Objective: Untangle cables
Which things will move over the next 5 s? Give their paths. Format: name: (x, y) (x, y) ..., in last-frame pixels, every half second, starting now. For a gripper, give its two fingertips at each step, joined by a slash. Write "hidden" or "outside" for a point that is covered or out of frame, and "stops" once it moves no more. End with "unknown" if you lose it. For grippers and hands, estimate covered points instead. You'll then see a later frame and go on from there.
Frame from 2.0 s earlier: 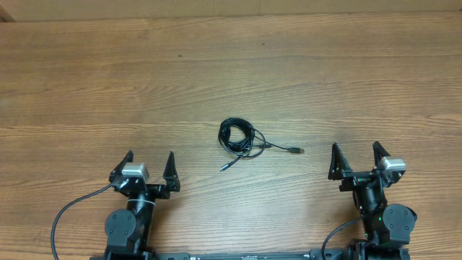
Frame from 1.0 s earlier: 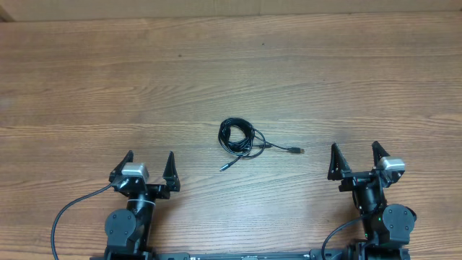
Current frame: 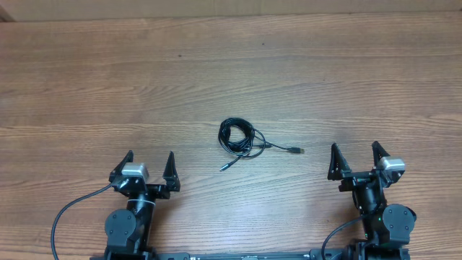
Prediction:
black cable bundle: (242, 140) (242, 140) (242, 140) (242, 140) (242, 140) (242, 140) (242, 140) (242, 140) (247, 137) (253, 127) (250, 121)
robot's left gripper: (135, 152)/(172, 153) (134, 152)/(171, 153) (135, 152)/(172, 153) (140, 153)/(176, 156) (132, 151)/(171, 155) (156, 125)/(192, 128) (197, 120)/(228, 123) (219, 106)/(240, 128) (230, 112)/(240, 131) (236, 118)/(236, 118) (222, 134)/(222, 134)

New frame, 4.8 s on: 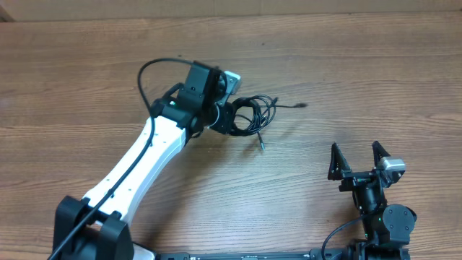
black cable bundle: (253, 116) (244, 129) (238, 138) (239, 138) (249, 140) (264, 150) (263, 155) (259, 148) (251, 141) (230, 130) (235, 128)
robot's left gripper: (229, 116)/(229, 116) (219, 142)/(219, 141) (215, 142)/(215, 143) (216, 141)/(216, 141) (223, 139)/(223, 140) (243, 148)/(243, 148) (243, 150)/(243, 150) (235, 144)/(235, 145) (224, 134)/(225, 134) (188, 123)/(188, 123) (212, 129)/(212, 129)
robot's right gripper: (336, 145)/(373, 143) (336, 145)/(373, 143) (305, 170)/(318, 159) (300, 176)/(306, 173) (301, 163)/(303, 164) (278, 163)/(283, 170) (278, 159)/(279, 160) (270, 161)/(270, 161) (267, 171)/(267, 171) (278, 178)/(278, 179) (270, 166)/(276, 176)

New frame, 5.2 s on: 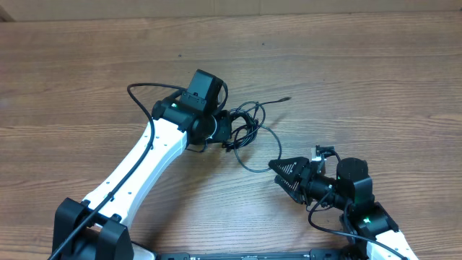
black cable bundle: (245, 130) (246, 133) (248, 135) (251, 139) (258, 145) (266, 151) (266, 153) (255, 148) (252, 146) (263, 153) (264, 153)
robot's left gripper: (223, 133)/(223, 133) (242, 145)/(242, 145) (227, 147)/(227, 147) (207, 134)/(207, 134) (229, 142)/(229, 142) (246, 146)/(246, 146) (247, 146)/(248, 146) (233, 142)/(234, 142) (217, 132)/(218, 133) (242, 144)/(242, 145) (244, 147)/(245, 147)
robot's right gripper: (271, 165)/(276, 177) (272, 158)/(272, 158) (282, 141)/(282, 141) (300, 135)/(299, 136) (289, 152)/(291, 162) (284, 149)/(285, 156) (283, 145)/(283, 145) (285, 142)/(285, 142) (281, 150)/(281, 154) (278, 151)/(278, 156) (275, 146)/(275, 146)

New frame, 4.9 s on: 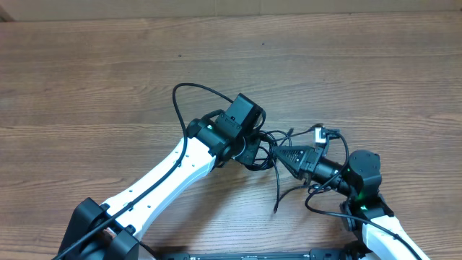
black cable bundle: (266, 154) (252, 151) (243, 150) (246, 158) (245, 158) (237, 159) (236, 159) (238, 160) (240, 160) (240, 157) (242, 153)
robot's left gripper: (246, 148)/(247, 148) (229, 142)/(229, 142) (204, 132)/(204, 132) (218, 147)/(218, 147) (223, 148)/(223, 148) (189, 130)/(220, 142) (218, 148)/(251, 136) (234, 163)/(248, 132) (241, 163)/(248, 134) (243, 148)/(244, 144) (246, 142)/(246, 142)
robot's right gripper: (275, 150)/(275, 150) (276, 145)/(276, 145) (281, 152)/(284, 161) (277, 154)/(281, 166) (266, 164)/(269, 172) (270, 162)/(277, 174) (274, 168)/(286, 184) (275, 175)/(289, 191) (275, 178)/(291, 195) stops

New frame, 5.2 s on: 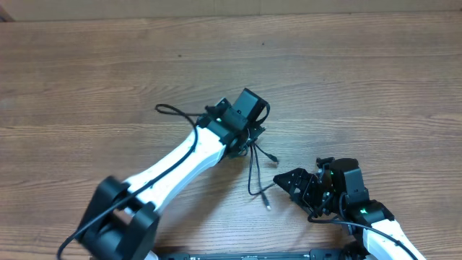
black cable bundle: (243, 150) (241, 158) (250, 167) (254, 169) (258, 169) (254, 164) (262, 154) (276, 147) (278, 147) (253, 150) (234, 154)
robot's left gripper: (247, 135)/(247, 135) (249, 149)/(249, 149) (259, 168)/(259, 168) (263, 171)/(263, 171) (271, 170)/(271, 170) (256, 160)/(256, 160) (276, 150)/(276, 150) (279, 148)/(279, 148) (281, 152)/(281, 152) (268, 145)/(268, 145) (221, 143)/(254, 143)
robot's right gripper: (275, 181)/(291, 196) (275, 178)/(290, 192) (279, 157)/(287, 175) (282, 147)/(285, 166) (282, 149)/(284, 159) (283, 158)/(283, 158) (282, 159)/(285, 167) (284, 137)/(290, 147) (289, 128)/(299, 135) (300, 142)/(309, 149) (303, 145)/(312, 152)

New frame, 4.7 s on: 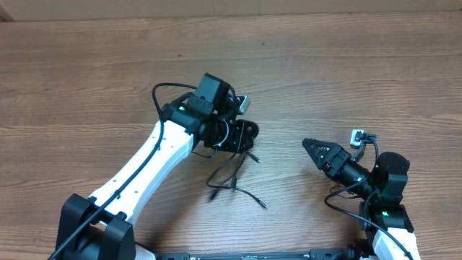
black cable bundle: (237, 152) (232, 156) (231, 157) (229, 151) (229, 119) (230, 124) (233, 131) (236, 138) (244, 144) stops
robot's left gripper: (246, 145)/(253, 145) (207, 142)/(239, 135) (211, 145)/(226, 143) (215, 143)/(215, 143) (213, 110)/(213, 110) (211, 121)/(212, 121) (225, 129)/(225, 129) (214, 122)/(214, 122) (236, 126)/(236, 126) stops
robot's right gripper: (305, 142)/(313, 149) (302, 150)/(311, 160) (302, 150)/(310, 161) (300, 154)/(308, 163) (293, 156)/(295, 165) (252, 155)/(260, 152) (238, 156)/(245, 155) (238, 162)/(238, 162) (237, 163)/(237, 163) (237, 162)/(240, 163) (243, 169)/(249, 170)

